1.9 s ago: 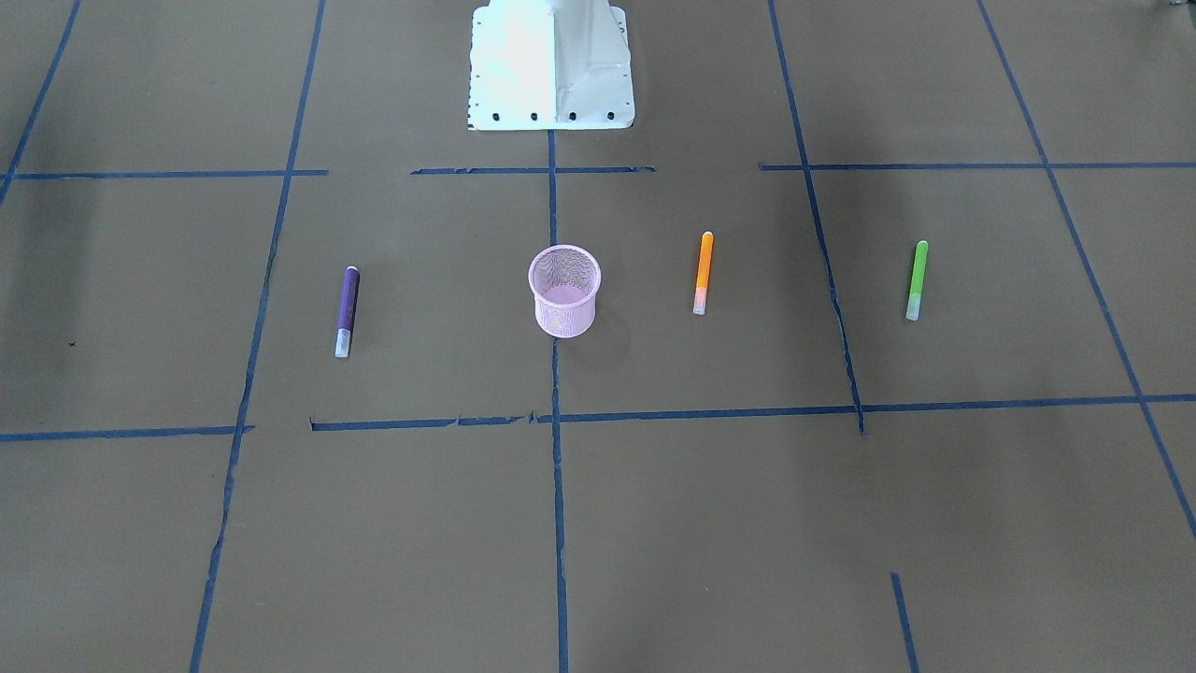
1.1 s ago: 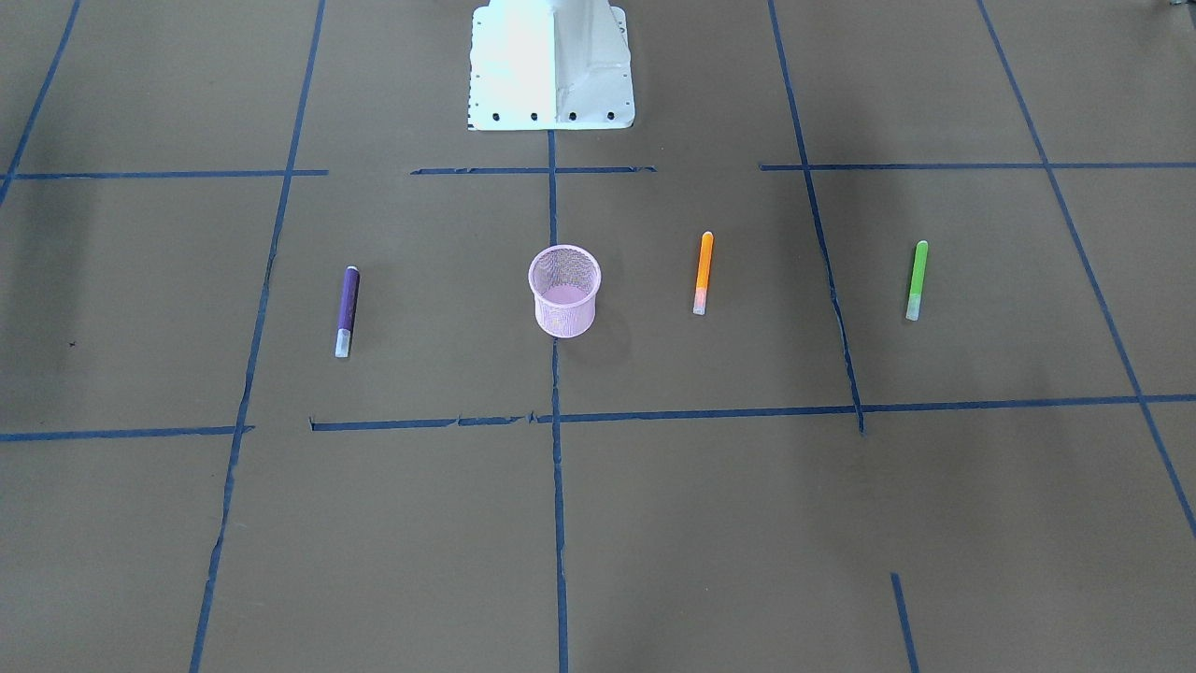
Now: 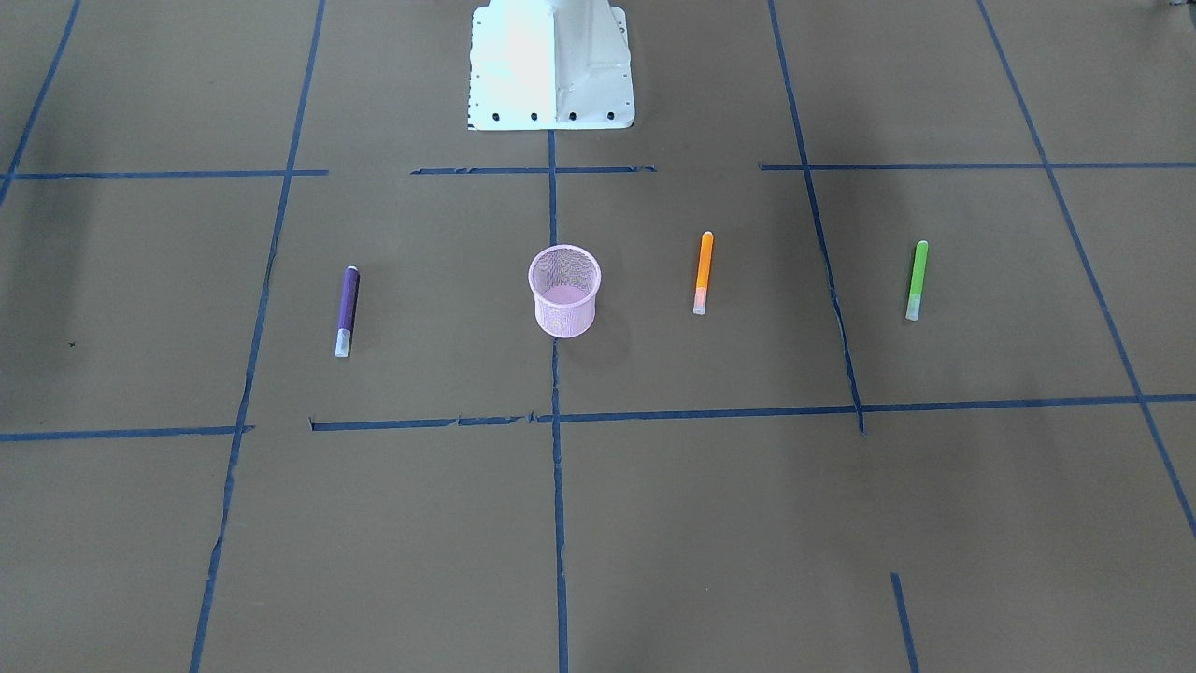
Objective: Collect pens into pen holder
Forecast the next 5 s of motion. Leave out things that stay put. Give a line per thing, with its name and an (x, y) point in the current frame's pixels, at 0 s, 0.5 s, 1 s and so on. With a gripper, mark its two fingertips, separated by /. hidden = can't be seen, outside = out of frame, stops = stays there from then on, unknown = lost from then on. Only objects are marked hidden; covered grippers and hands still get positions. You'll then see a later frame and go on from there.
green pen: (918, 280) (918, 280) (918, 280) (918, 280) (918, 280) (916, 281) (898, 286) (880, 292) (834, 291) (724, 276) (625, 260)
robot's left gripper: outside outside/(1142, 215) (1097, 256)/(1034, 236) (1003, 266)/(946, 243) (964, 280)/(906, 259) (947, 285)/(896, 267) (934, 287)/(896, 273) (913, 285)/(903, 281) (836, 305)/(826, 300) (715, 294)/(703, 287) (620, 277)/(606, 271)

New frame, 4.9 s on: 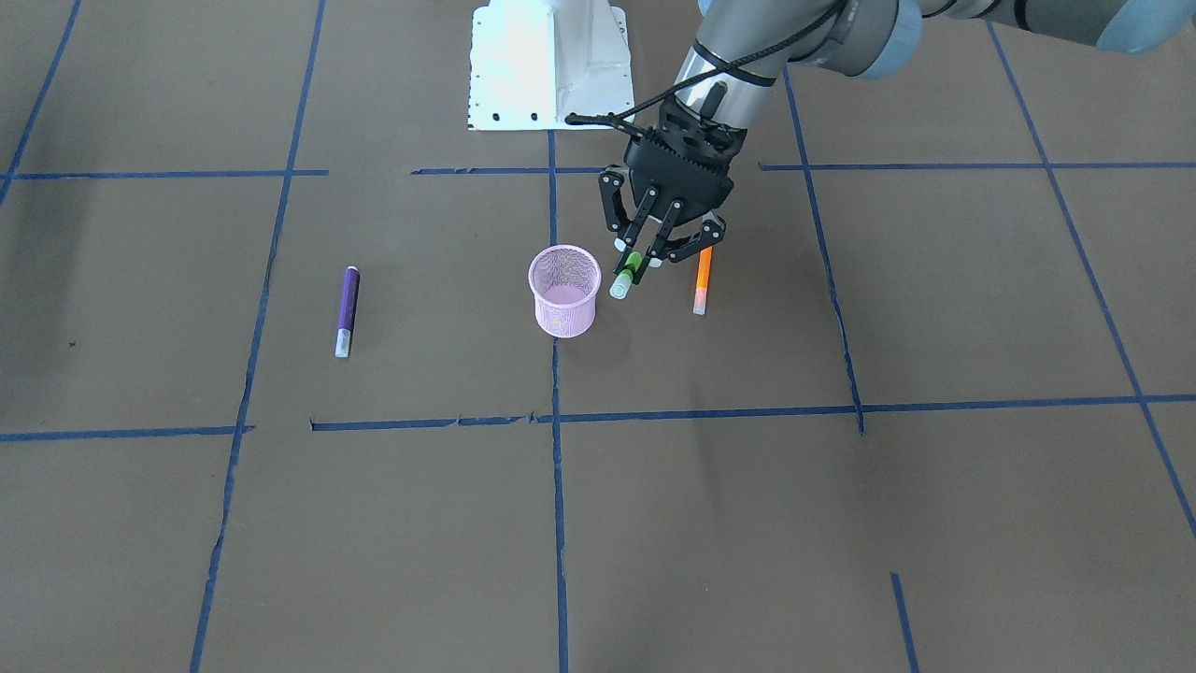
green pen: (635, 264) (585, 244) (564, 247) (564, 265) (564, 283) (564, 293) stops
robot's left gripper: (633, 279)/(620, 272) (574, 260)/(561, 256) (559, 266)/(546, 261) (578, 271)/(540, 258) (610, 269)/(541, 244) (711, 301)/(644, 277) (778, 300)/(708, 278) (857, 288)/(788, 271) (887, 286)/(818, 268) stops

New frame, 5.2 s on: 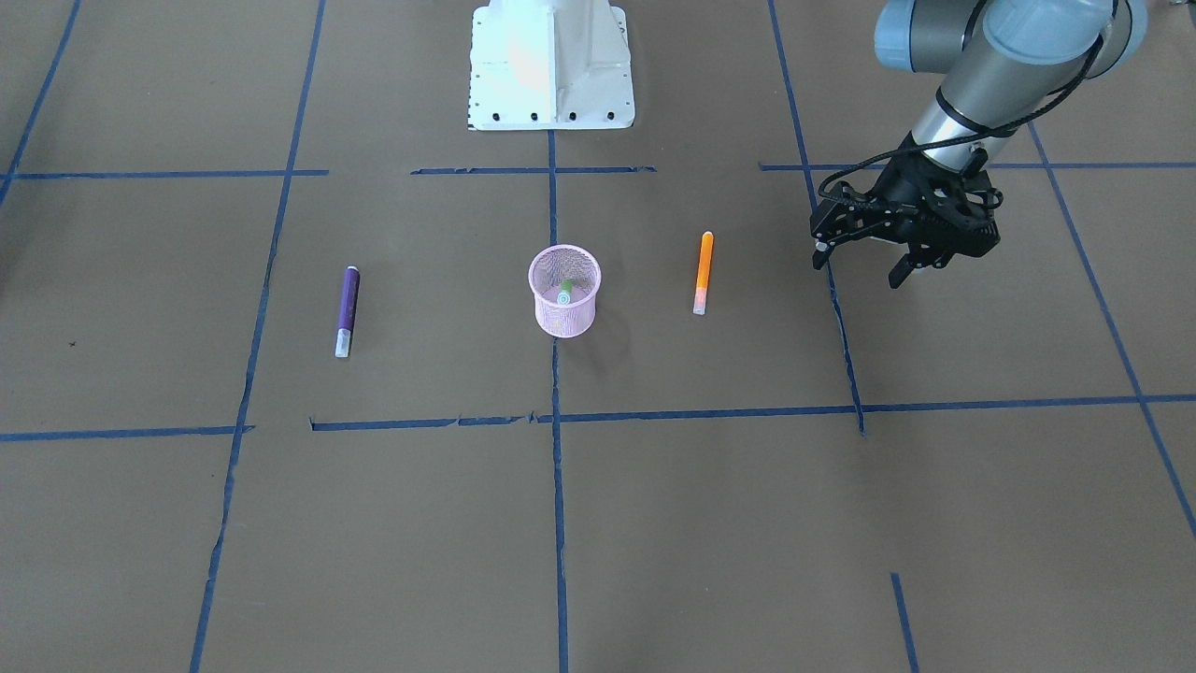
yellow pen: hidden hidden (2, 344) (163, 316) (342, 285) (458, 266) (495, 262) (533, 258) (551, 267) (559, 283) (566, 295)
robot's left gripper: (888, 283)/(818, 266) (887, 281)/(817, 263) (885, 278)/(815, 260) (881, 278)/(811, 259) (874, 281)/(804, 261) (868, 282)/(798, 262) (864, 282)/(794, 262) (856, 281)/(787, 260) (817, 281)/(750, 260) (755, 282)/(693, 265) (733, 284)/(674, 272)
robot's right gripper: outside outside outside (143, 366)/(130, 374) (344, 326)/(331, 334) (500, 239)/(488, 247) (533, 233)/(520, 240) (556, 245)/(543, 251) (579, 240)/(537, 259) (578, 244)/(512, 280) (499, 285)/(431, 321)

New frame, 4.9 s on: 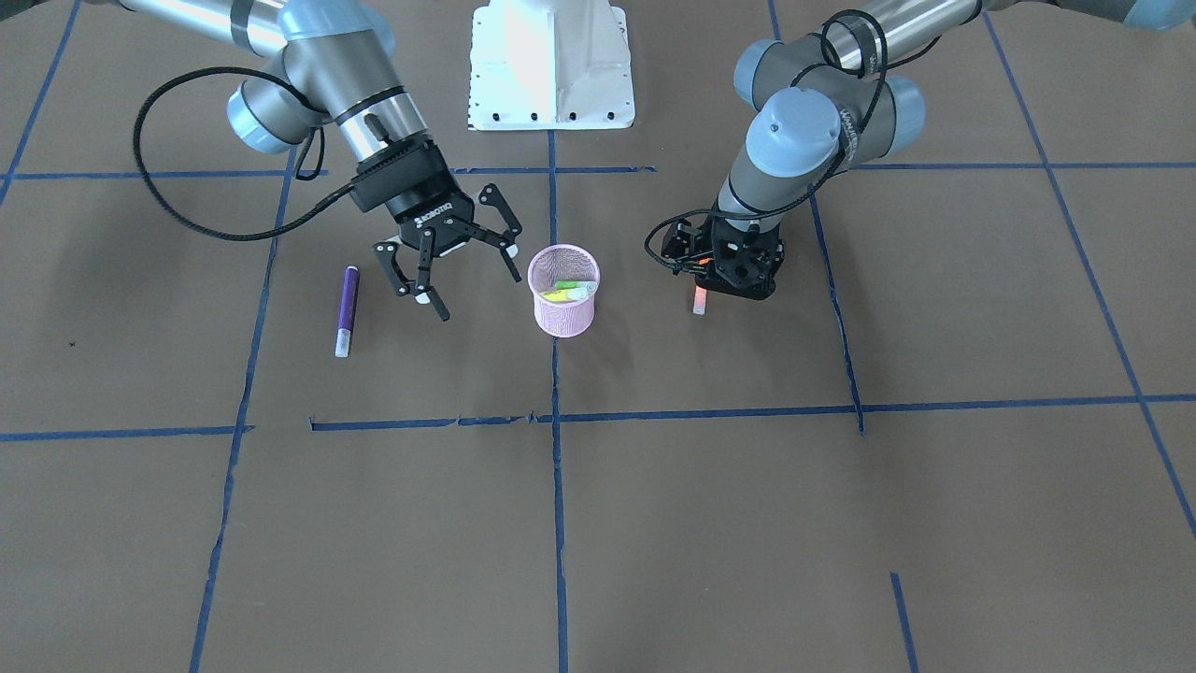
orange pen: (703, 273) (703, 273) (703, 273) (703, 273) (698, 272) (690, 270) (646, 253) (600, 239) (573, 239) (562, 239) (561, 257)
robot's left gripper: (736, 284)/(677, 270) (725, 284)/(673, 275) (726, 281)/(678, 272) (724, 281)/(684, 273) (711, 279)/(699, 276) (699, 275)/(689, 272) (657, 256)/(645, 252) (590, 250)/(577, 244) (558, 252)/(545, 247) stops
robot's right gripper: (519, 282)/(452, 318) (444, 276)/(375, 313) (423, 272)/(354, 308) (416, 267)/(347, 303) (416, 264)/(347, 301) (396, 252)/(325, 290) (332, 253)/(261, 293) (313, 259)/(241, 298) stops

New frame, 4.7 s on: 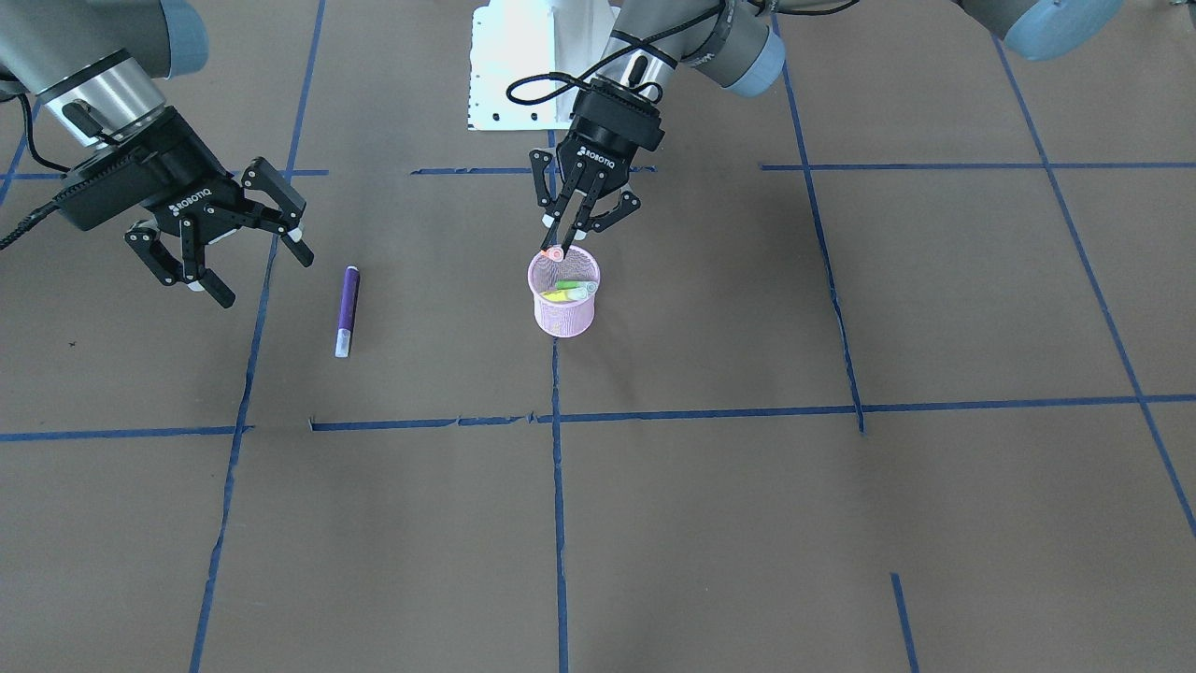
orange pen: (562, 239) (559, 271) (557, 295) stops
robot's left gripper: (557, 257)/(545, 251) (560, 255)/(543, 247) (565, 253)/(546, 244) (616, 277)/(592, 266) (744, 322)/(701, 307) (893, 344)/(829, 328) (1020, 344)/(942, 328) (1043, 331)/(965, 315) stops
robot's right gripper: (307, 265)/(234, 303) (306, 264)/(234, 303) (295, 266)/(223, 303) (252, 284)/(182, 307) (264, 284)/(194, 294) (336, 296)/(267, 302) (358, 311)/(294, 314) (368, 311)/(308, 313) (374, 310)/(326, 312) (369, 308)/(340, 310) (367, 305)/(354, 306)

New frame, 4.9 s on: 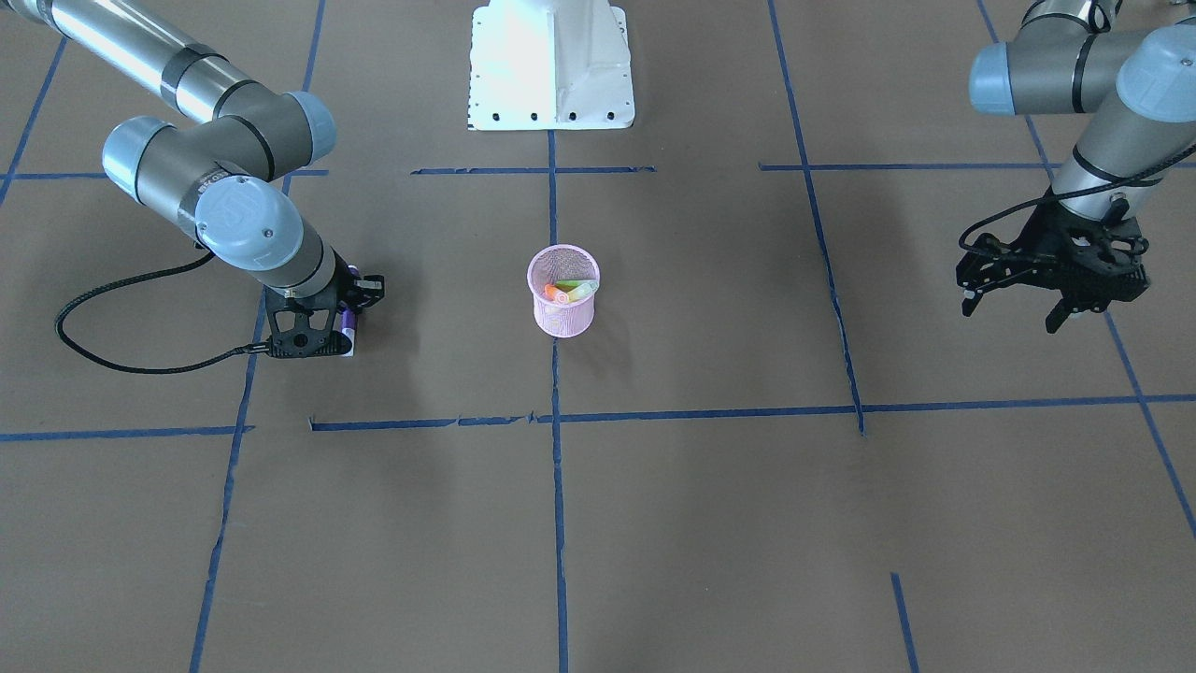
purple pen: (348, 312) (414, 283) (480, 254) (524, 242) (540, 251) (547, 267) (553, 282) stops
robot's left gripper: (1045, 328)/(968, 312) (1045, 327)/(968, 311) (1046, 326)/(969, 310) (1046, 325)/(970, 309) (1046, 324)/(969, 309) (1046, 323)/(969, 307) (1050, 320)/(973, 304) (1083, 310)/(1007, 291) (1148, 275)/(1078, 258) outside/(1170, 239) outside/(1178, 228)
robot's right gripper: (363, 307)/(351, 308) (411, 288)/(398, 290) (501, 262)/(487, 264) (542, 240)/(528, 242) (553, 258)/(540, 259) (564, 263)/(525, 266) (577, 241)/(505, 248) (527, 248)/(454, 256) (426, 283)/(351, 288) (242, 320)/(159, 325) (12, 364)/outside

